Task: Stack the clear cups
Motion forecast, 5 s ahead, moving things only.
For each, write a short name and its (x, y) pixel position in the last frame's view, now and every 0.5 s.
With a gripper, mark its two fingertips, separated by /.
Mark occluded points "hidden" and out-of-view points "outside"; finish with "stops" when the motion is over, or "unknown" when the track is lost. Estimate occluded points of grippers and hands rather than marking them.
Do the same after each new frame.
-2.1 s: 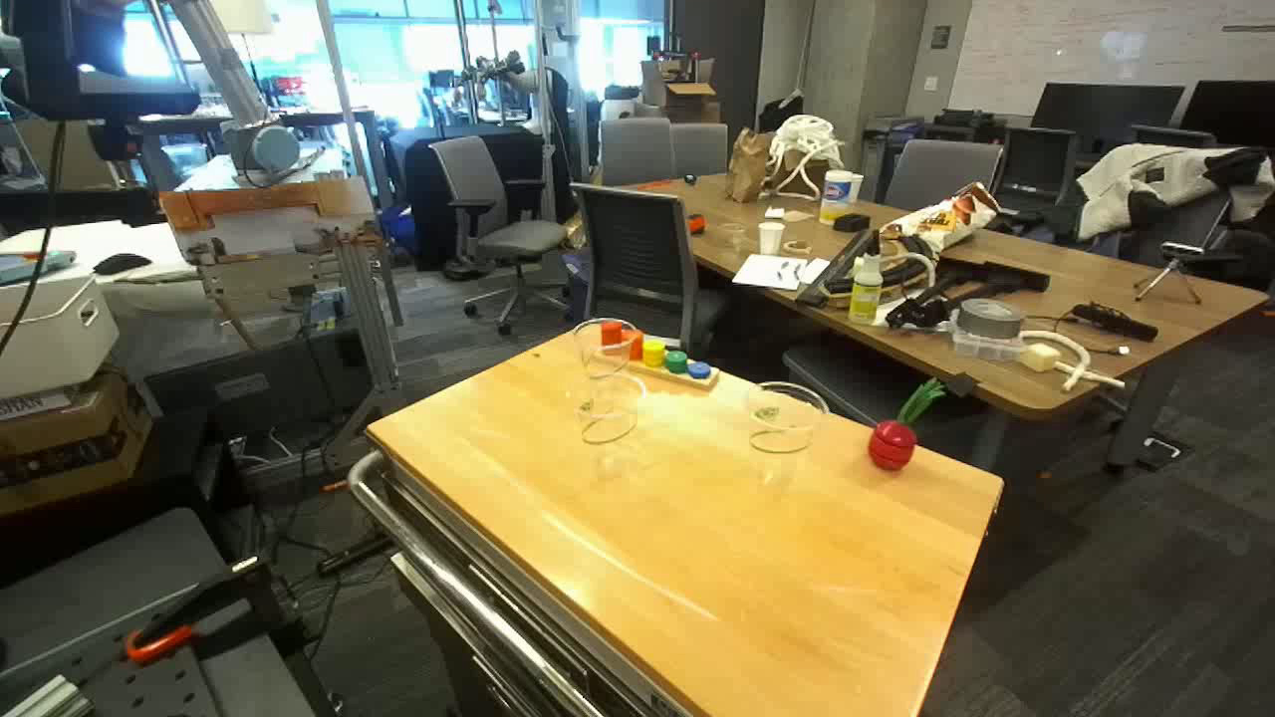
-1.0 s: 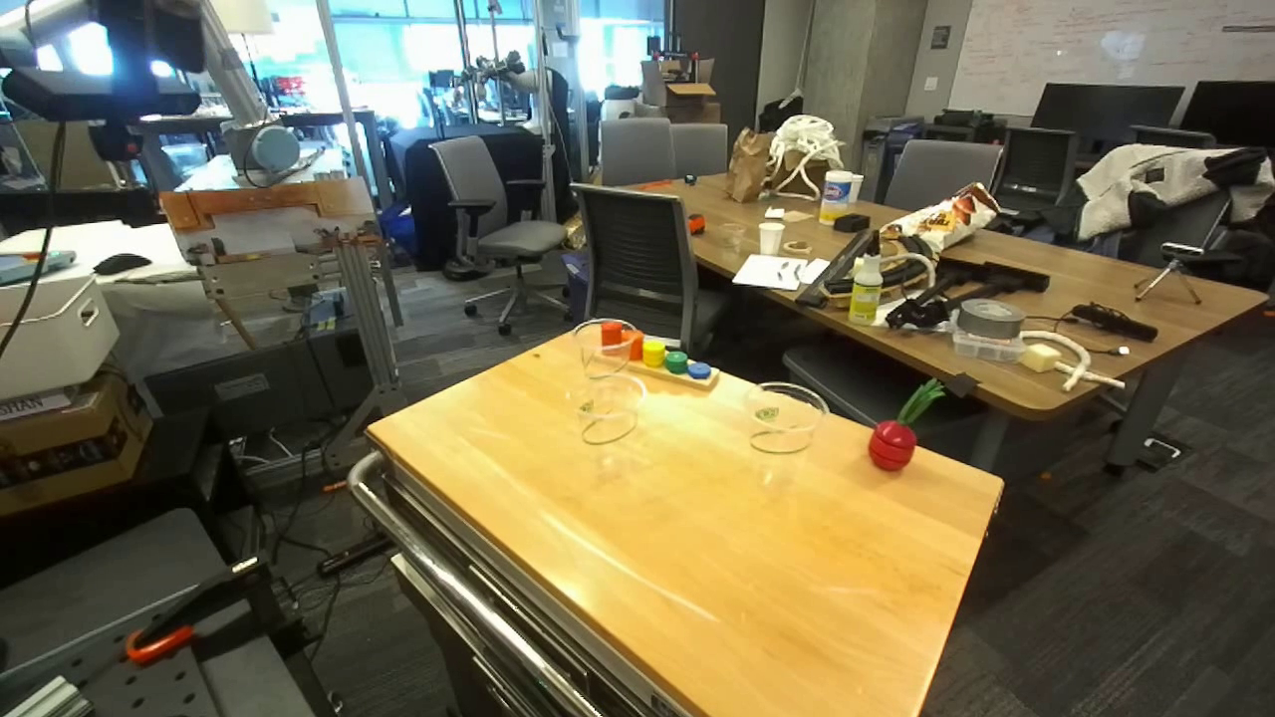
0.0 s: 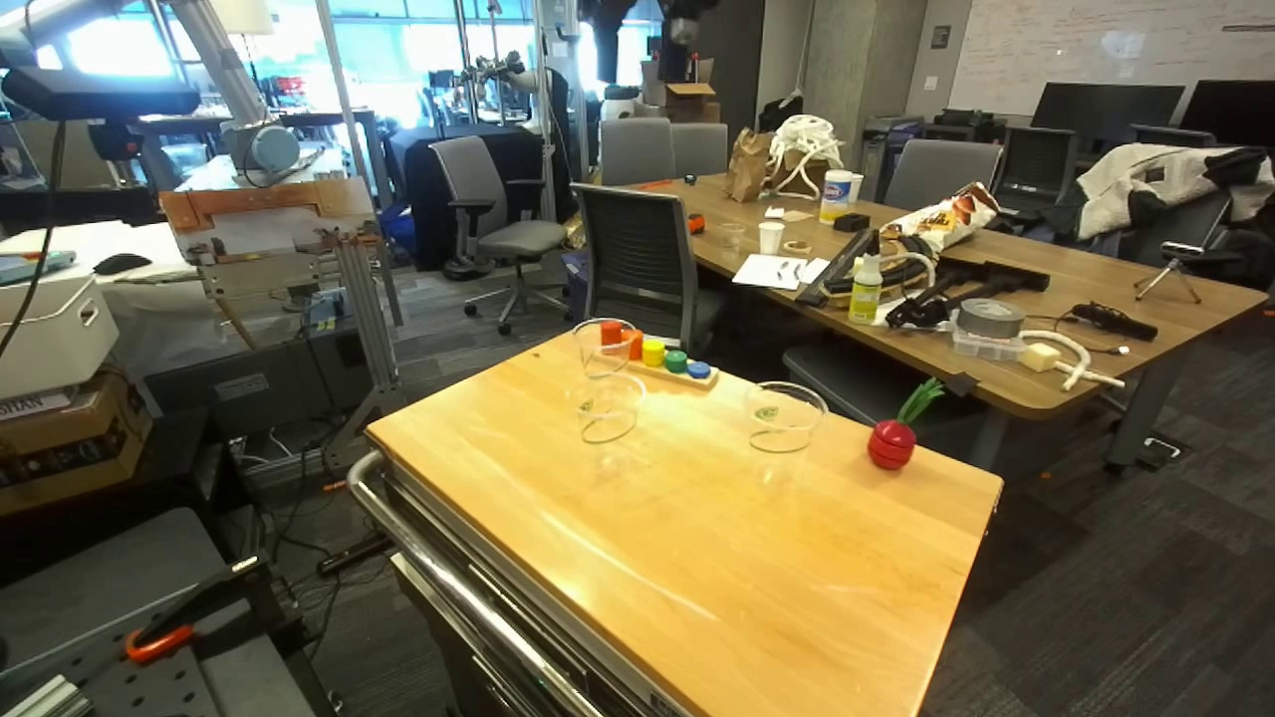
clear plastic cup: (783, 430) (783, 430) (783, 430) (783, 430) (783, 430) (783, 430) (782, 429) (775, 416) (776, 385) (755, 343) (690, 318)
gripper: (678, 83)/(615, 86) (785, 191)/(723, 179) (821, 293)/(766, 264) (844, 364)/(791, 328) (838, 411)/(787, 372) (832, 445)/(785, 401) (821, 434)/(795, 407) (797, 439)/(794, 435) (798, 423)/(795, 420) (794, 341)/(791, 338) (708, 319)/(705, 317)

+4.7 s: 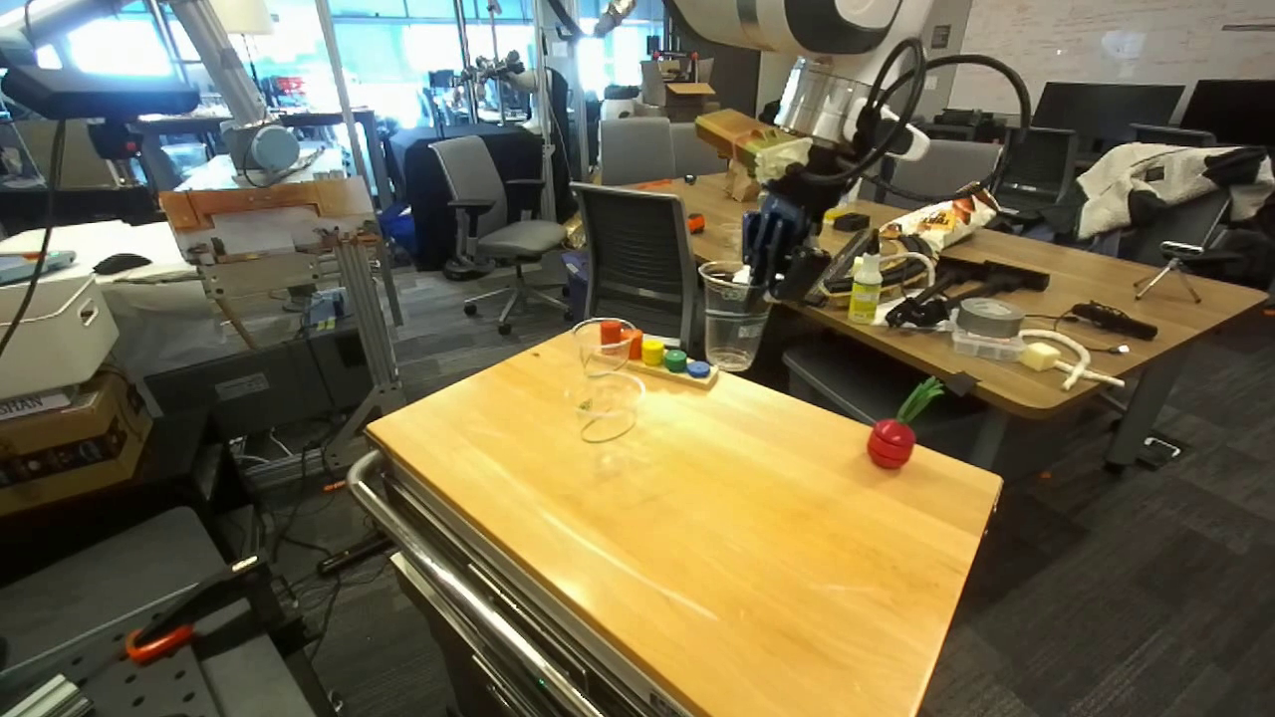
clear plastic cup: (733, 317) (653, 319) (611, 327) (591, 334) (599, 349) (596, 378) (601, 402) (607, 422) stops
gripper: (760, 320)/(757, 317) (672, 324)/(670, 322) (612, 329)/(610, 327) (609, 335)/(607, 332) (618, 352)/(615, 349) (607, 376)/(604, 373) (610, 403)/(605, 397) (629, 414)/(602, 385) (655, 367)/(614, 333) (659, 316)/(613, 293) (645, 320)/(599, 300)

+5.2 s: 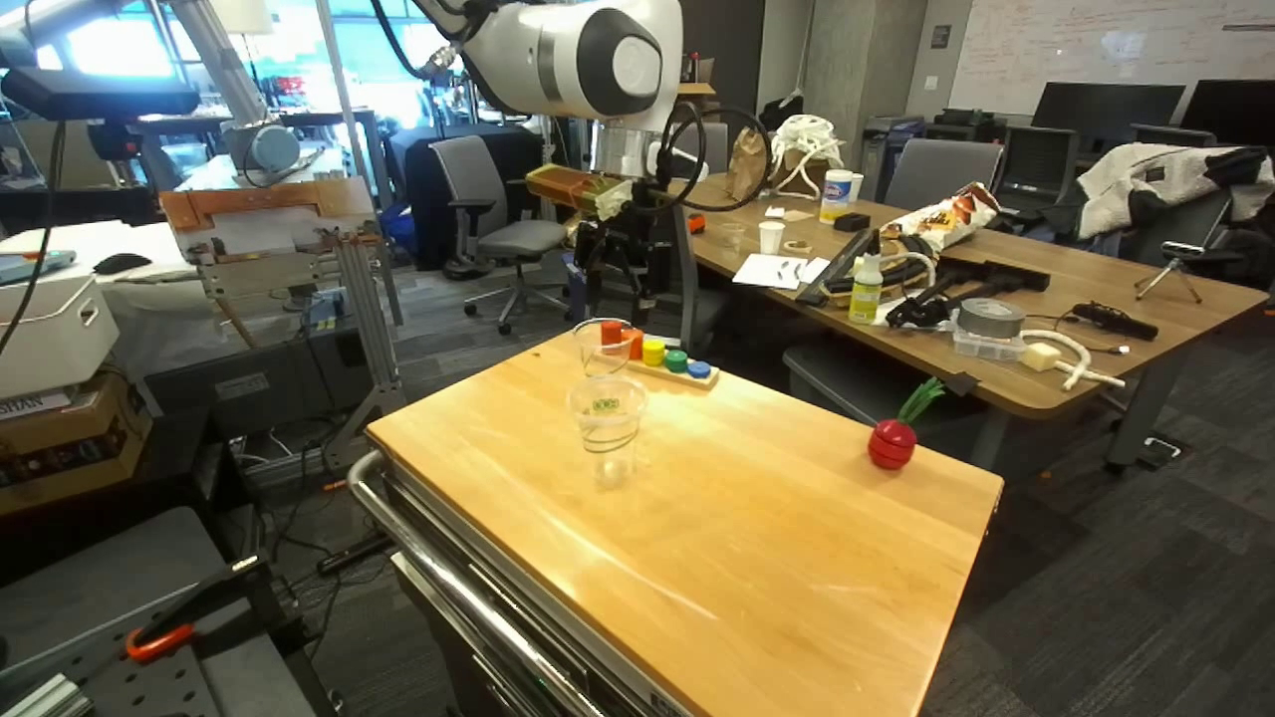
clear plastic cup: (606, 358) (606, 358) (606, 358) (606, 358) (610, 357) (616, 347) (617, 298) (595, 251) (579, 305) (578, 333) (590, 336)
gripper: (639, 325)/(595, 306) (637, 342)/(598, 322) (643, 350)/(607, 330) (637, 374)/(611, 358) (631, 362)/(626, 359) (632, 350)/(630, 349) (643, 284)/(641, 283) (614, 239)/(612, 238) (596, 301)/(594, 299) (590, 332)/(588, 330) (602, 338)/(601, 335)

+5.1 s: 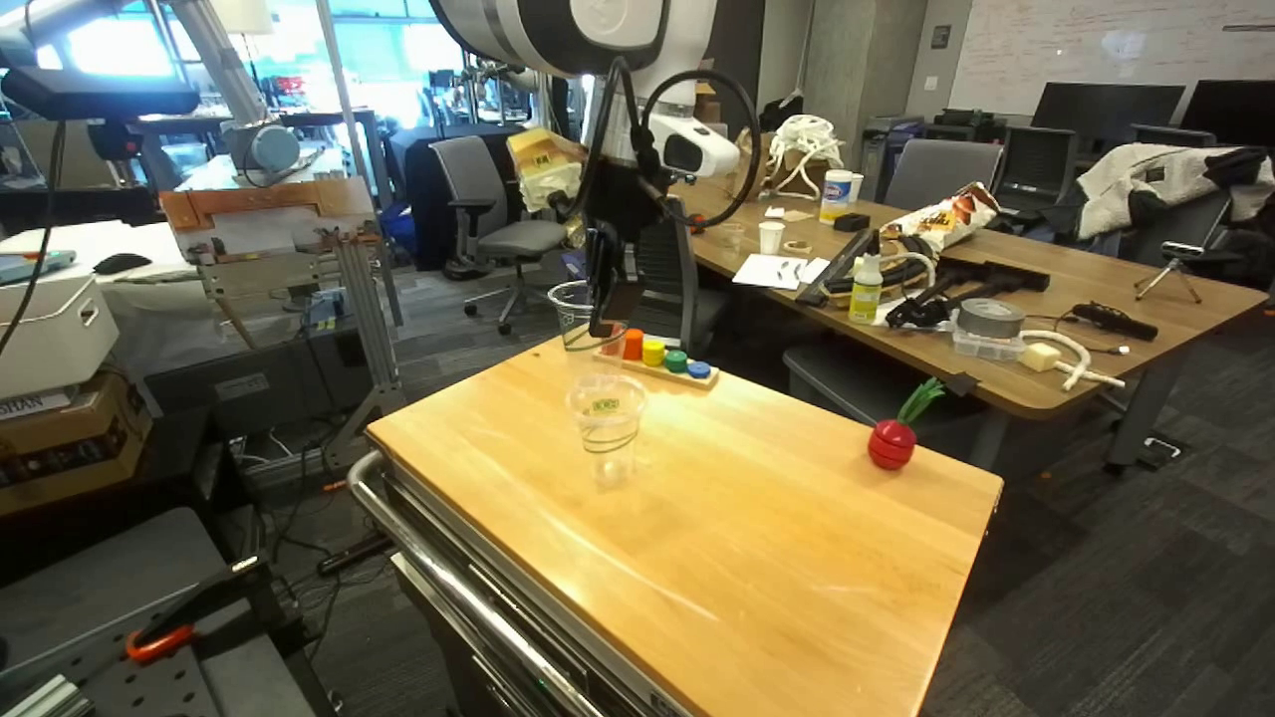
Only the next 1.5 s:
clear plastic cup: (592, 337) (593, 360) (600, 387) (607, 414)
gripper: (602, 340)/(601, 337) (599, 365)/(598, 362) (610, 380)/(605, 370) (630, 375)/(609, 341)

